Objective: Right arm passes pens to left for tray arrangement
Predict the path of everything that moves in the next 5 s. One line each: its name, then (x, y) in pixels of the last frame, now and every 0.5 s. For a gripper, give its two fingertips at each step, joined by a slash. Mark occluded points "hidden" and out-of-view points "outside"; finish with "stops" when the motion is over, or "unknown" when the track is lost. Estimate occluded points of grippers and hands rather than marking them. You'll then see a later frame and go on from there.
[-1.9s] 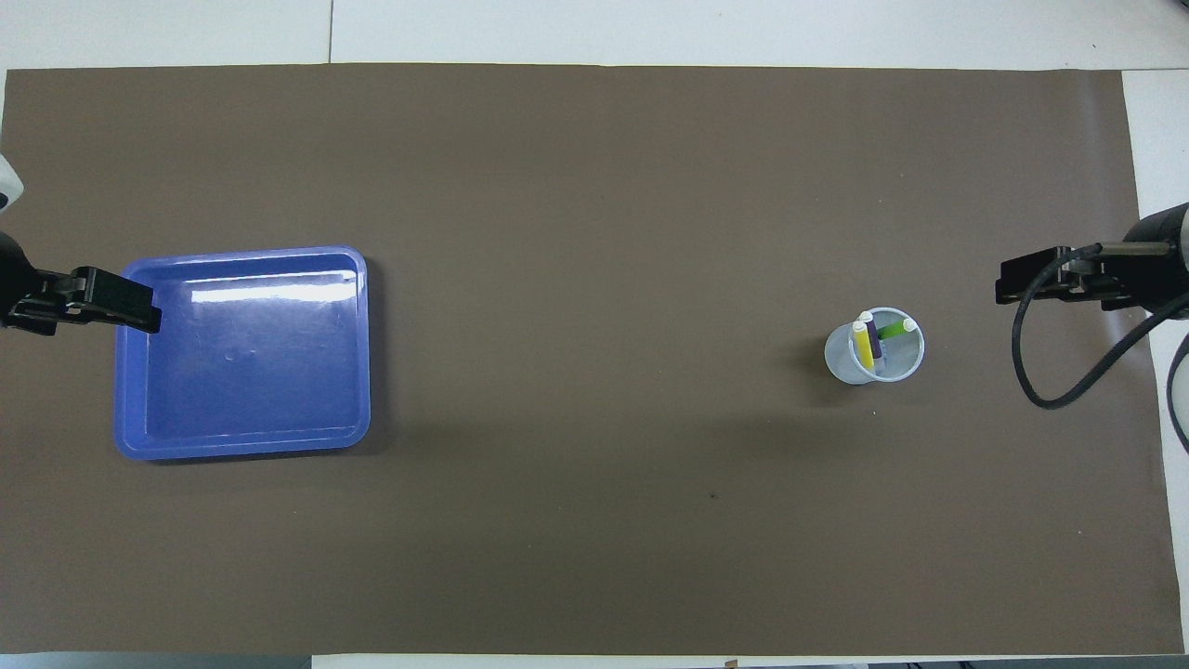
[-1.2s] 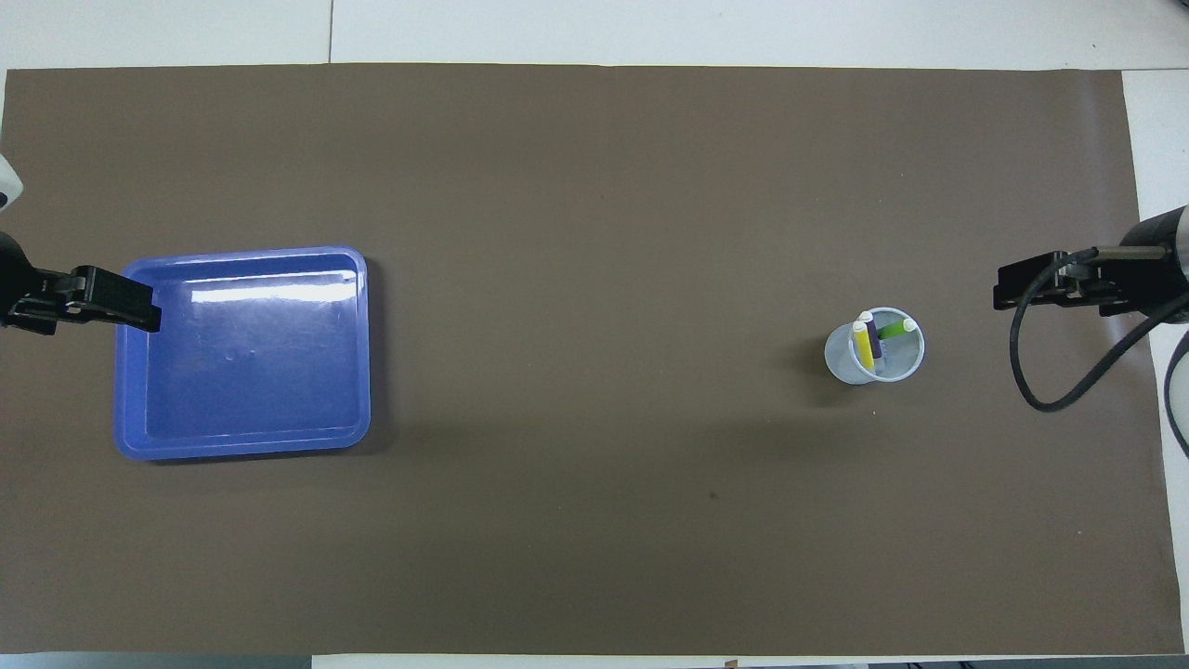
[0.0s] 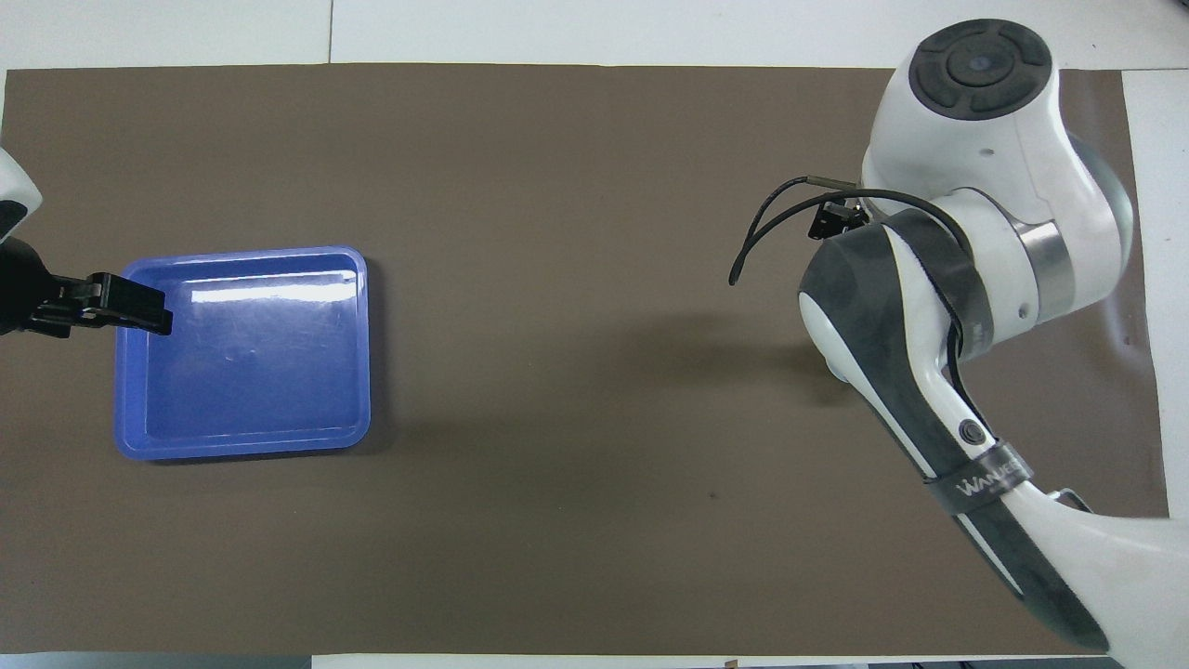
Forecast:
yellow pen: hidden (864, 347) (864, 347) (865, 347) (865, 347) (866, 347) hidden hidden hidden (582, 275) (503, 280)
robot's left gripper: (181, 329)/(90, 332) (217, 337)/(132, 339) (217, 338)/(132, 340) (222, 345)/(138, 347) (237, 351)/(156, 352) (240, 350)/(158, 351) (245, 350)/(163, 350) (247, 349)/(165, 350) (265, 349)/(183, 352) (298, 348)/(217, 366) (300, 299)/(248, 374)
robot's right gripper: (898, 276)/(820, 253) (860, 307)/(792, 283) (873, 327)/(808, 304) (872, 335)/(825, 318) (871, 336)/(834, 321) (862, 332)/(847, 326) (876, 321)/(863, 316) (885, 323)/(871, 315) (774, 304)/(765, 291) (642, 271)/(638, 254) (549, 273)/(548, 255)

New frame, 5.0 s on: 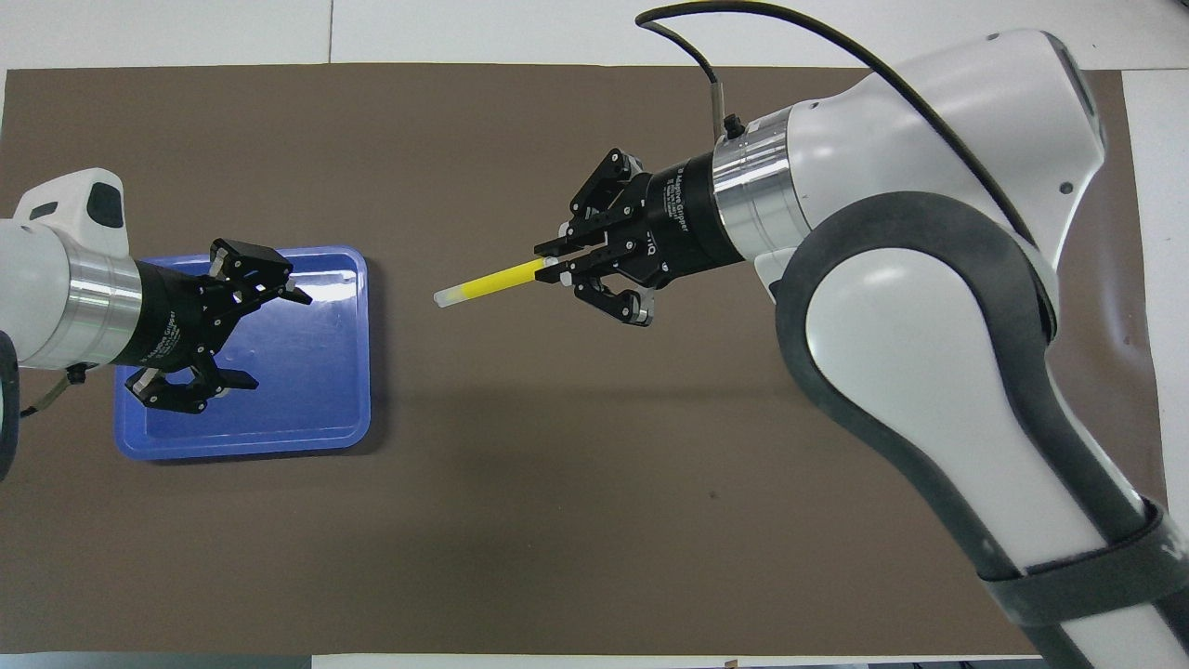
yellow pen: (498, 281) (455, 295) (433, 314) (430, 315) (429, 316) (429, 314) (431, 308) (432, 303) (427, 291) (380, 274) (304, 302)
robot's left gripper: (299, 297)/(250, 375) (278, 255)/(288, 354) (303, 251)/(343, 340) (363, 233)/(405, 324) (382, 240)/(419, 327) (401, 252)/(430, 326) (413, 272)/(431, 319) (424, 295)/(431, 314) (415, 290)/(423, 309) (385, 276)/(392, 294) (296, 286)/(296, 304)
robot's right gripper: (546, 274)/(545, 256) (505, 287)/(504, 270) (483, 306)/(481, 288) (475, 313)/(473, 295) (475, 309)/(474, 291) (475, 309)/(474, 291) (475, 303)/(474, 285) (475, 295)/(474, 277) (480, 308)/(477, 266) (597, 338)/(558, 237) (775, 323)/(698, 264)

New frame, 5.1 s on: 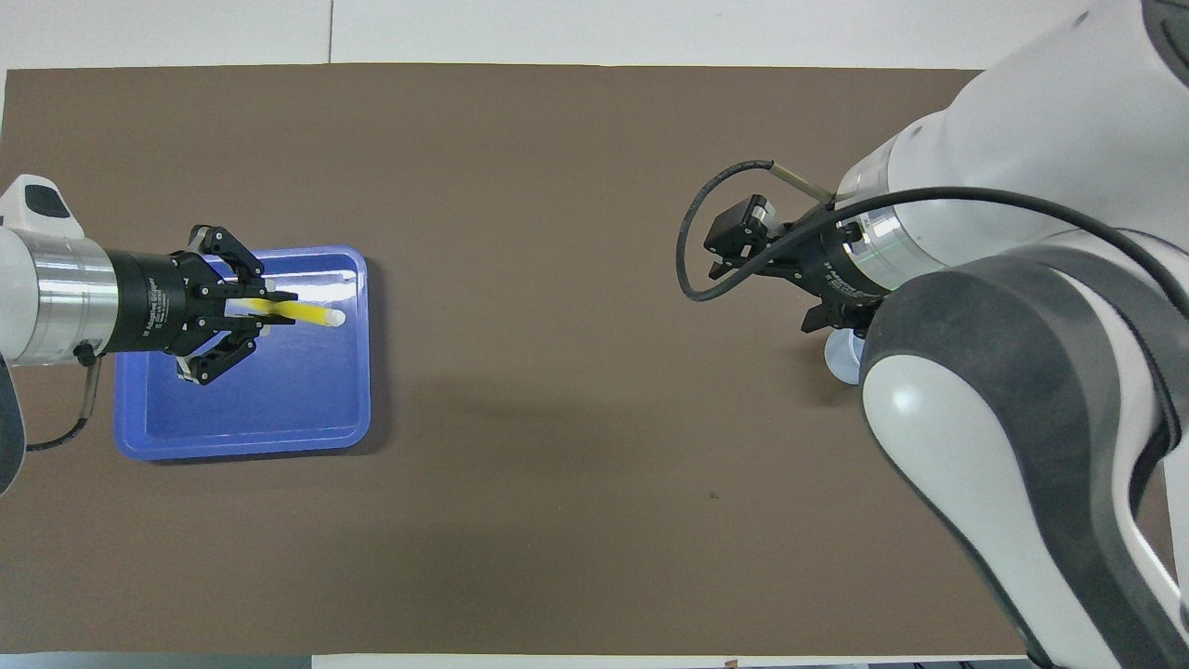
yellow pen: (288, 310) (265, 349) (262, 343) (273, 327) (287, 325) (292, 332) stops
purple pen: hidden (873, 340) hidden hidden hidden hidden hidden hidden hidden (751, 307) (633, 295)
robot's left gripper: (285, 296)/(284, 314) (265, 329)/(256, 340) (268, 329)/(256, 333) (283, 316)/(271, 319) (296, 314)/(284, 316) (307, 311)/(263, 317) (311, 308)/(250, 318) (307, 303)/(246, 314) (276, 280)/(211, 304) (263, 271)/(201, 318) (252, 245)/(218, 330)
robot's right gripper: (800, 320)/(718, 270) (910, 289)/(814, 280) (936, 268)/(847, 270) (893, 292)/(824, 283) (889, 315)/(838, 307) (890, 320)/(842, 312) (883, 322)/(849, 316) (878, 316)/(864, 314) (889, 301)/(874, 297) (772, 294)/(761, 283) (631, 267)/(626, 251)

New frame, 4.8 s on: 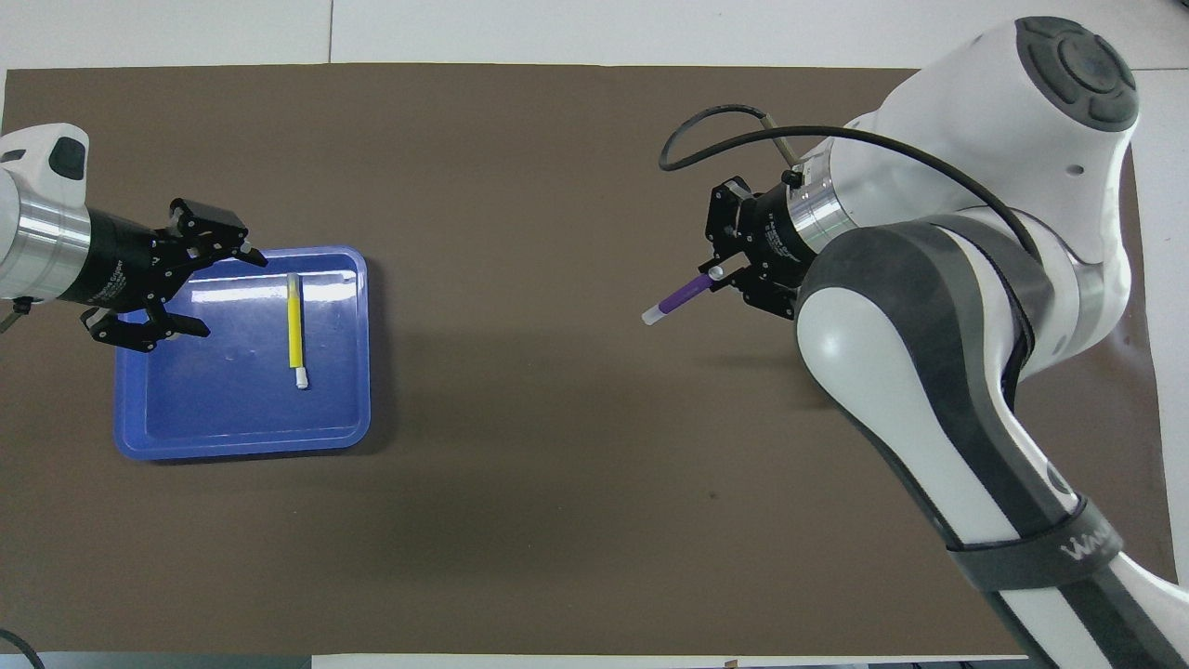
purple pen: (684, 295) (560, 295) (465, 318) (422, 332) (409, 326) (410, 323) (410, 317) (402, 309) (333, 294) (230, 314) (199, 344)
robot's left gripper: (253, 253)/(205, 325) (266, 245)/(259, 341) (324, 240)/(349, 335) (391, 260)/(423, 353) (387, 273)/(420, 358) (403, 295)/(418, 335) (410, 309)/(417, 328) (396, 300)/(404, 318) (344, 279)/(351, 298) (225, 294)/(224, 312) (202, 333)/(193, 344)
robot's right gripper: (689, 275)/(682, 260) (553, 284)/(549, 266) (499, 317)/(496, 299) (466, 325)/(463, 307) (452, 322)/(449, 304) (452, 322)/(449, 304) (450, 313)/(449, 295) (468, 334)/(460, 272) (562, 352)/(528, 265) (722, 352)/(659, 298) (864, 349)/(788, 321)

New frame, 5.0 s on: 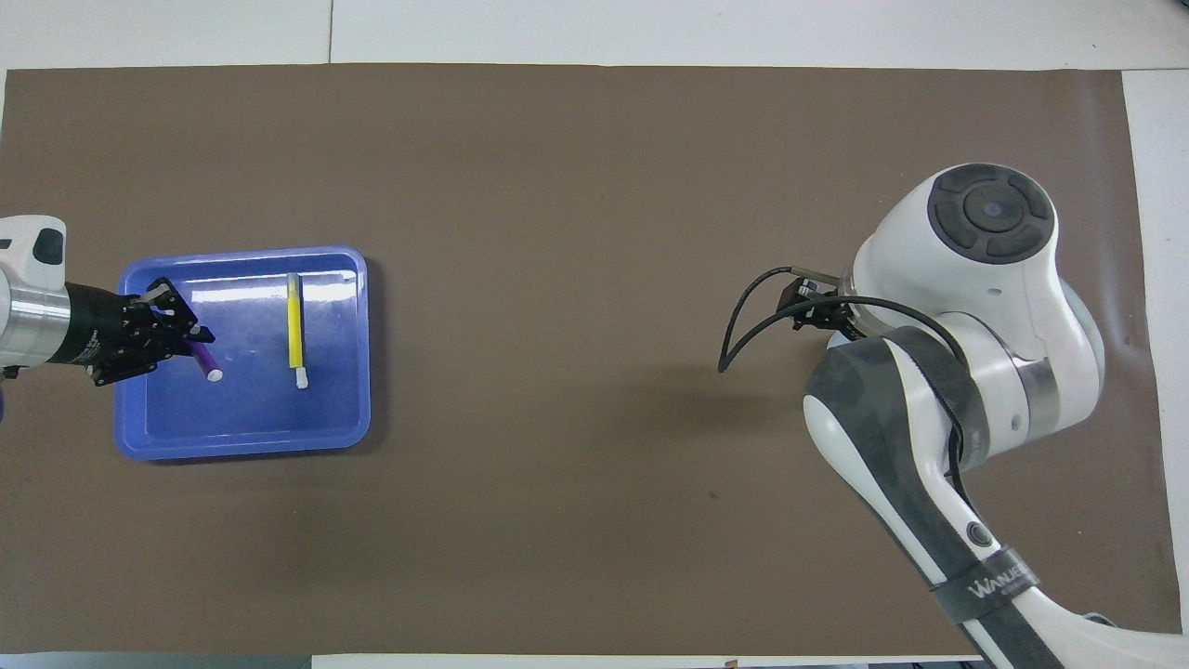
purple pen: (199, 346) (213, 344) (219, 345) (227, 348) stops
green pen: hidden (873, 359) (873, 359) (873, 359) hidden hidden hidden hidden (546, 316) (474, 317) (407, 307)
robot's left gripper: (203, 333)/(193, 345) (229, 345)/(216, 350) (230, 349)/(218, 352) (243, 343)/(199, 354) (246, 338)/(184, 354) (226, 319)/(160, 340) (235, 270)/(175, 322) (247, 259)/(201, 336) (251, 255)/(220, 341) (259, 224)/(256, 322) (274, 230)/(282, 335)
robot's right gripper: (869, 349)/(793, 322) (895, 366)/(824, 343) (909, 378)/(846, 355) (911, 378)/(856, 355) (888, 377)/(859, 363) (879, 368)/(867, 361) (900, 354)/(886, 346) (830, 348)/(816, 341) (622, 333)/(612, 319) (462, 353)/(451, 337) (397, 343)/(386, 327)

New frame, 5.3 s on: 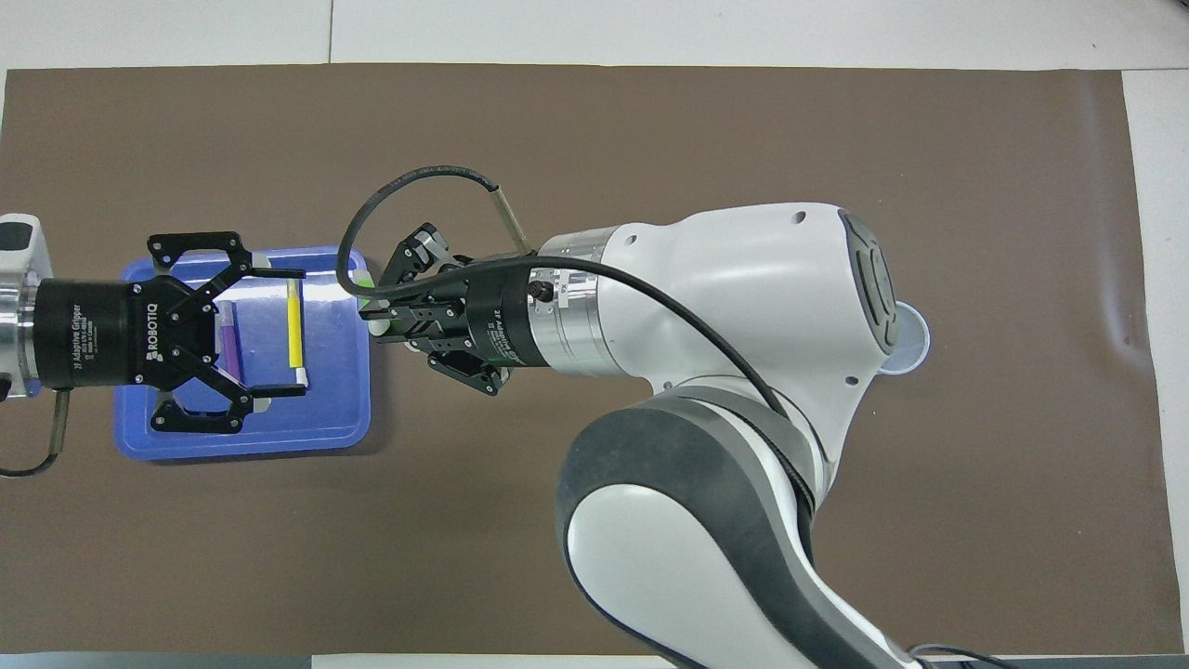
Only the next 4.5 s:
green pen: (370, 297) (353, 309) (336, 323) (322, 336) (321, 336) (321, 338) (321, 339) (319, 336) (304, 350) (228, 380)
robot's left gripper: (298, 274)/(298, 379) (298, 277)/(309, 382) (328, 280)/(337, 377) (331, 288)/(338, 367) (318, 299)/(324, 360) (325, 320)/(327, 344) (327, 323)/(329, 343) (326, 322)/(327, 342) (305, 331)/(304, 348) (210, 376)/(202, 386)
robot's right gripper: (383, 330)/(372, 314) (360, 343)/(348, 327) (339, 366)/(327, 351) (334, 370)/(322, 355) (336, 370)/(323, 354) (334, 366)/(321, 350) (340, 369)/(320, 346) (453, 370)/(383, 297) (688, 325)/(616, 281) (865, 290)/(793, 261)

